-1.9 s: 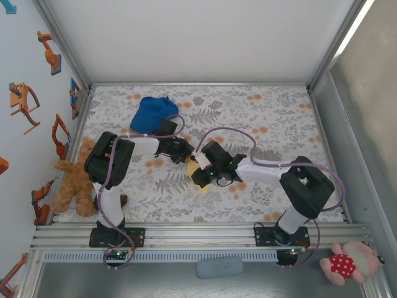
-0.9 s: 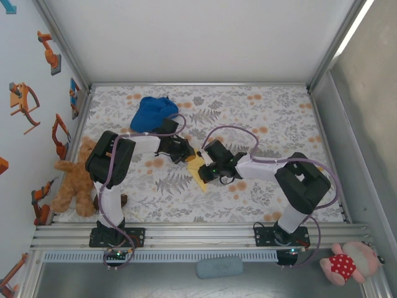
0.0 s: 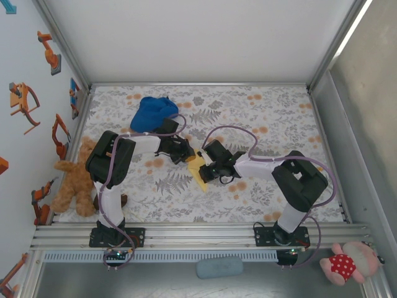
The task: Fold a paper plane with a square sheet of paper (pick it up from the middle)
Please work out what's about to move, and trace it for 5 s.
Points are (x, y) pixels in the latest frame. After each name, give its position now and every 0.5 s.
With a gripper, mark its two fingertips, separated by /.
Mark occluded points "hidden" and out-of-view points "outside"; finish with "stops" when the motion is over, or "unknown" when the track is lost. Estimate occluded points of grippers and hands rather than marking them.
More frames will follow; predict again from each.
robot's left gripper: (195, 158)/(196, 158) (195, 158)/(196, 158) (195, 158)/(196, 158) (195, 158)/(195, 157) (188, 159)/(190, 158) (194, 167)/(195, 167) (194, 170)/(195, 170) (194, 172)/(194, 171) (193, 161)/(194, 160) stops

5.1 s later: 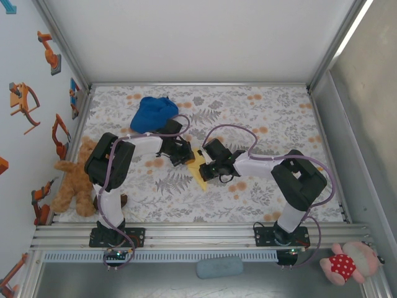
robot's left gripper: (194, 161)/(194, 161) (194, 161)/(194, 161) (192, 161)/(193, 160) (194, 166)/(195, 165) (196, 170)/(197, 169) (195, 172)/(195, 171) (194, 171)/(195, 171) (195, 171)/(195, 171) (197, 170)/(198, 170) stops
robot's right gripper: (202, 173)/(202, 173) (203, 173)/(203, 173) (203, 174)/(203, 174) (203, 174)/(203, 174) (203, 174)/(203, 174) (203, 174)/(203, 174) (203, 174)/(203, 174) (206, 167)/(210, 166) (201, 171)/(201, 171) (198, 176)/(198, 176) (199, 179)/(199, 179)

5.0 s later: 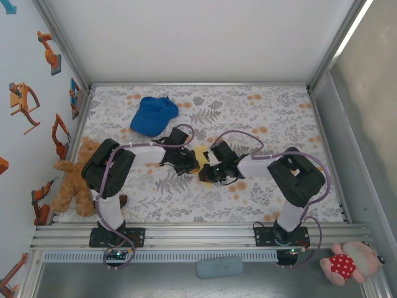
robot's left gripper: (198, 170)/(199, 170) (198, 170)/(198, 169) (198, 170)/(198, 169) (198, 169)/(199, 168) (201, 173)/(202, 173) (199, 172)/(200, 171) (192, 164)/(193, 164) (181, 156)/(184, 155) (185, 163)/(192, 159) (190, 164)/(196, 160) (194, 162)/(198, 160)
robot's right gripper: (199, 179)/(199, 179) (207, 187)/(207, 187) (209, 183)/(209, 183) (205, 182)/(206, 182) (206, 182)/(206, 182) (207, 181)/(207, 181) (208, 178)/(208, 178) (207, 172)/(209, 172) (201, 167)/(204, 168) (203, 165)/(206, 165) (205, 164)/(207, 164)

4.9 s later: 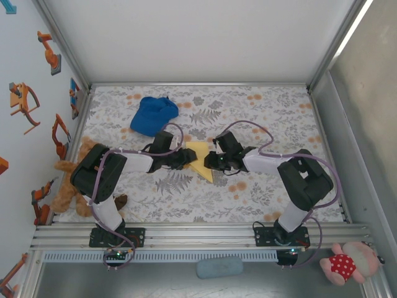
yellow folded paper: (199, 160) (199, 160) (200, 160) (199, 158) (198, 158) (198, 158) (197, 158) (196, 158) (195, 158) (193, 158) (189, 159)
robot's left gripper: (193, 162)/(198, 159) (193, 163)/(196, 161) (193, 164)/(194, 164) (195, 160)/(195, 159) (194, 160)/(194, 160) (193, 160)/(194, 160) (192, 161)/(192, 160) (191, 159)/(192, 159) (191, 160)/(192, 159) (187, 158)/(191, 154) (174, 159)/(180, 153)
robot's right gripper: (205, 163)/(207, 164) (206, 166)/(208, 166) (208, 165)/(211, 165) (206, 165)/(213, 162) (200, 169)/(205, 166) (200, 169)/(206, 166) (199, 168)/(206, 163) (198, 172)/(205, 167) (198, 170)/(204, 166) (199, 168)/(201, 166) (198, 169)/(198, 169)

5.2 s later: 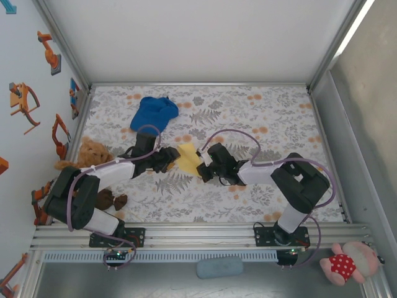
robot's left gripper: (174, 163)/(180, 156) (178, 163)/(184, 157) (180, 165)/(188, 159) (182, 162)/(191, 157) stops

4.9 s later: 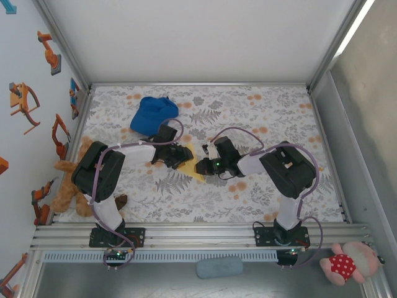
robot's left gripper: (185, 164)/(192, 160) (183, 164)/(193, 159) (186, 153)/(192, 150) (192, 155)/(194, 153) (192, 156)/(194, 154) stops
robot's right gripper: (194, 169)/(195, 170) (195, 169)/(195, 169) (195, 168)/(195, 168) (195, 169)/(195, 169) (195, 168)/(195, 169) (198, 167)/(203, 168) (195, 171)/(203, 170) (198, 174)/(202, 173) stops

